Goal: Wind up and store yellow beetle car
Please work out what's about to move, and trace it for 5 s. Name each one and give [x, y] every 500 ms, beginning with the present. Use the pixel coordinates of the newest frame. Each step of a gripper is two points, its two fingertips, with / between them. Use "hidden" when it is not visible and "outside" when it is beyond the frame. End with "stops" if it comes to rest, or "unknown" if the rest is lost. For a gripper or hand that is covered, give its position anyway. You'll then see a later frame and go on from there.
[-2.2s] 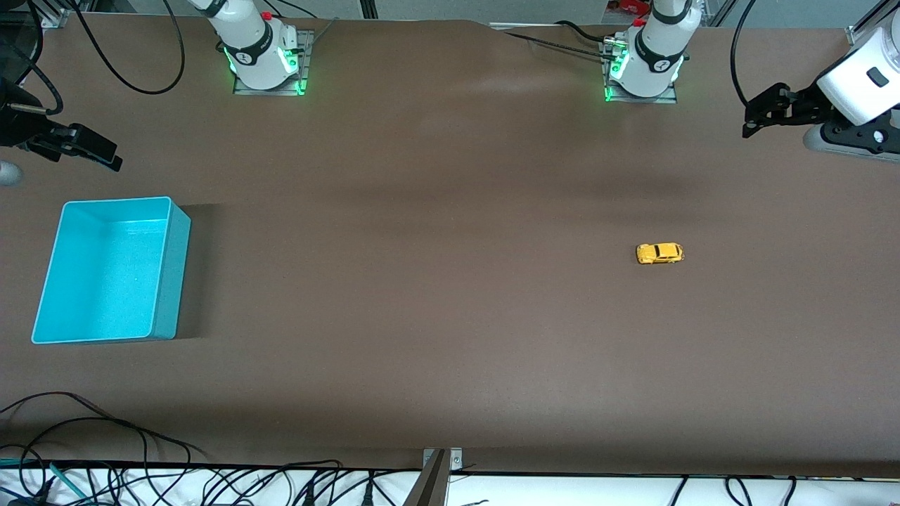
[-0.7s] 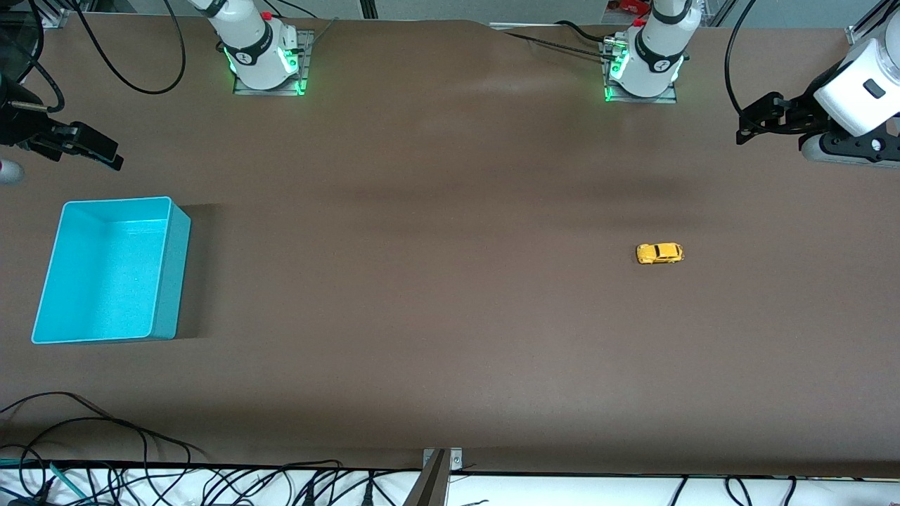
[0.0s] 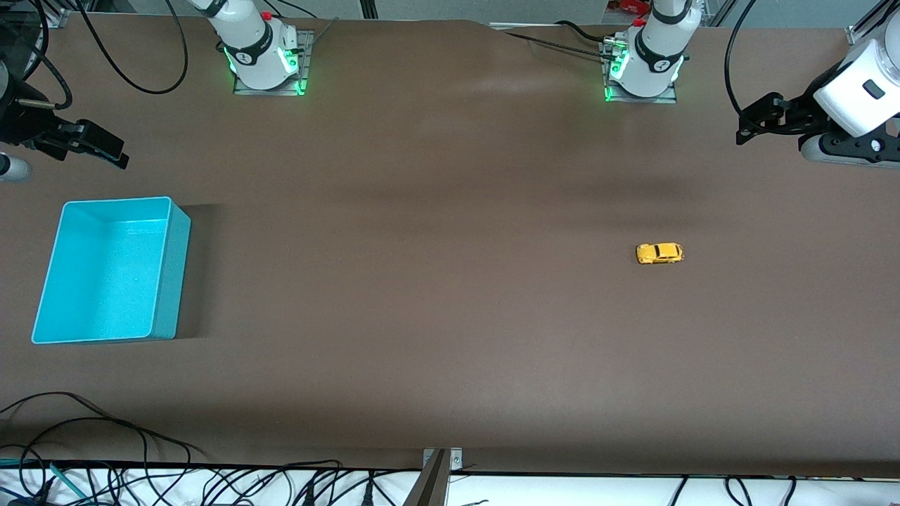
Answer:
robot's left gripper: [741, 138]/[797, 145] [740, 138]/[796, 145] [737, 138]/[793, 145] [739, 138]/[795, 145] [740, 139]/[796, 145] [744, 140]/[800, 145] [752, 144]/[808, 149] [757, 161]/[811, 163] [742, 186]/[793, 188] [725, 213]/[771, 213] [692, 234]/[733, 234]

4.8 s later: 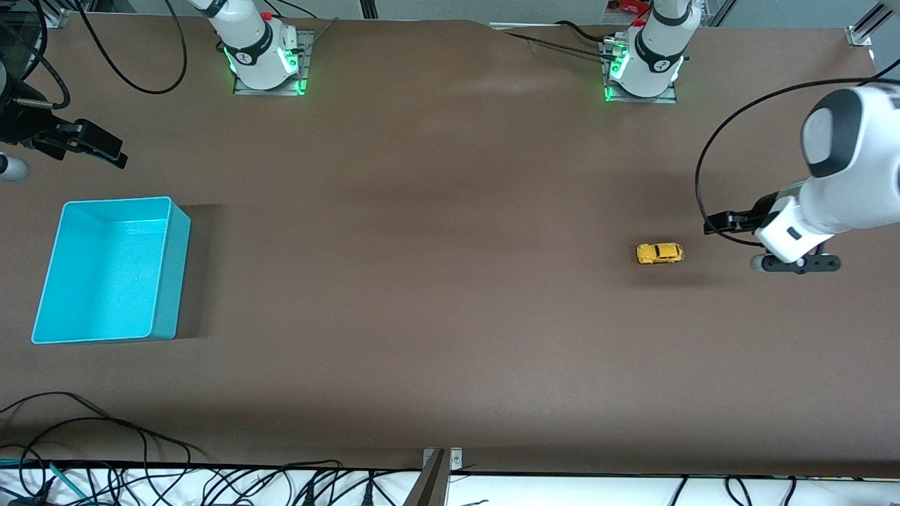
robot's left gripper: [708, 227]/[751, 227] [679, 233]/[718, 233] [665, 226]/[702, 237] [669, 217]/[691, 248] [670, 232]/[677, 267] [664, 234]/[669, 269] [663, 238]/[667, 266] stops

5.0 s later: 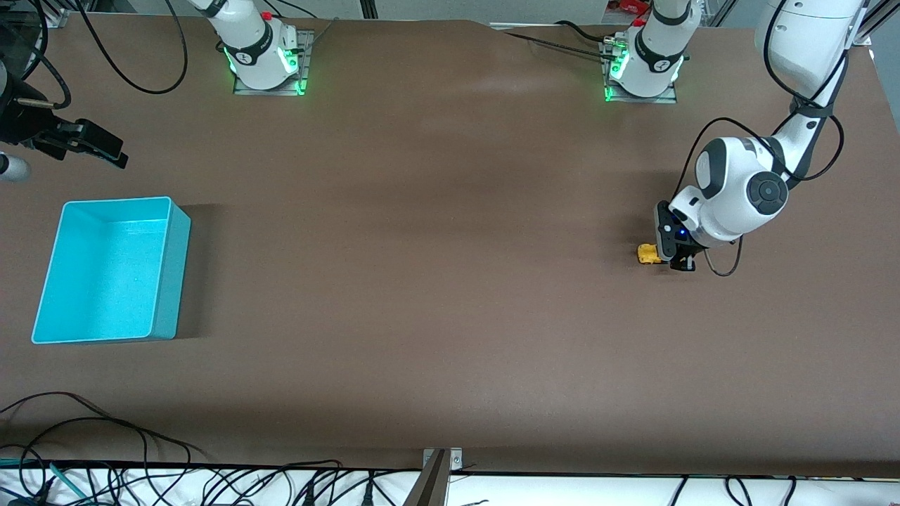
yellow beetle toy car: [661, 253] [676, 253] [696, 252] [717, 252] [701, 253] [684, 254] [574, 256] [400, 259] [257, 262] [212, 264] [212, 264]
robot's left gripper: [663, 245]/[665, 261] [677, 245]/[680, 261] [696, 244]/[699, 260] [720, 243]/[723, 259] [725, 243]/[728, 259] [727, 240]/[733, 270] [729, 240]/[736, 274] [738, 243]/[746, 278] [748, 245]/[758, 280] [756, 244]/[767, 280] [770, 234]/[784, 272]
robot's right gripper: [66, 155]/[122, 162] [66, 155]/[122, 162] [66, 155]/[122, 162] [66, 155]/[122, 162] [66, 155]/[122, 162] [66, 155]/[122, 162] [66, 155]/[122, 162] [66, 155]/[122, 162] [66, 155]/[121, 162] [65, 155]/[121, 162] [89, 178]/[142, 184]

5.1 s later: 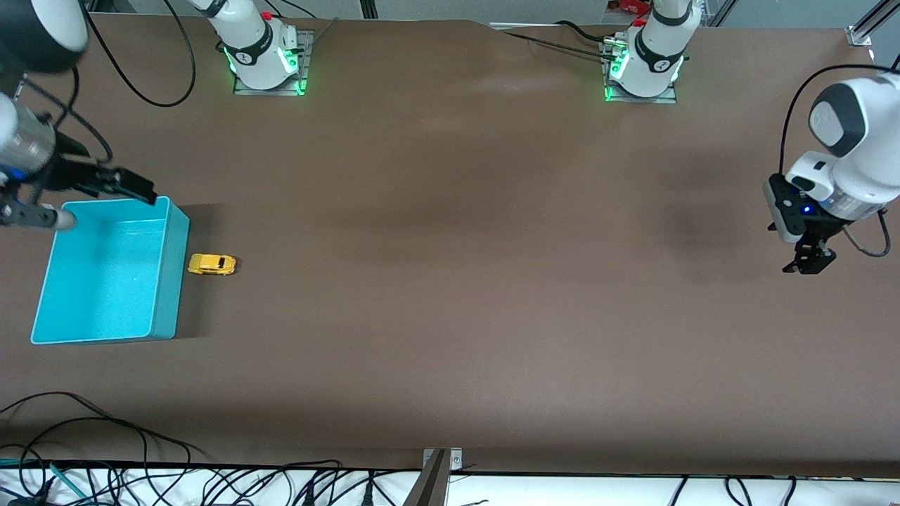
yellow beetle toy car: [212, 264] [212, 264] [212, 264] [212, 264] [211, 264] [210, 263] [208, 263] [180, 256] [152, 249] [132, 246] [138, 253]
robot's left gripper: [774, 231]/[788, 269] [795, 214]/[816, 255] [813, 172]/[850, 214] [790, 140]/[845, 168] [776, 138]/[836, 149] [765, 136]/[824, 138] [754, 150]/[810, 146] [766, 153]/[821, 147] stops
robot's right gripper: [101, 194]/[152, 201] [146, 229]/[187, 247] [170, 236]/[197, 266] [199, 247]/[209, 283] [208, 252]/[211, 288] [213, 249]/[214, 276] [210, 256]/[210, 273] [182, 259]/[183, 279] [124, 248]/[134, 266] [132, 236]/[145, 250] [113, 234]/[135, 260]

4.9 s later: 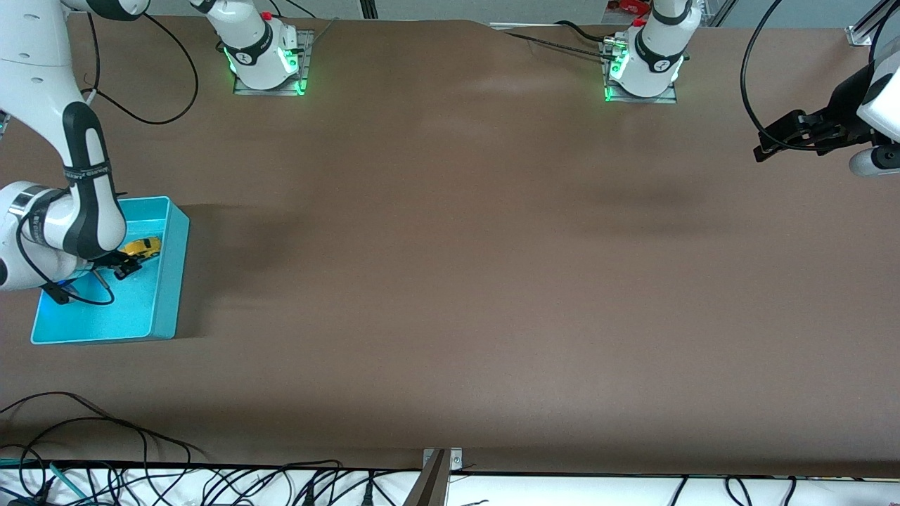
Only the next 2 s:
robot's right gripper: [123, 237]/[141, 257] [72, 222]/[100, 254] [27, 209]/[65, 239] [30, 182]/[83, 192] [49, 164]/[101, 171]

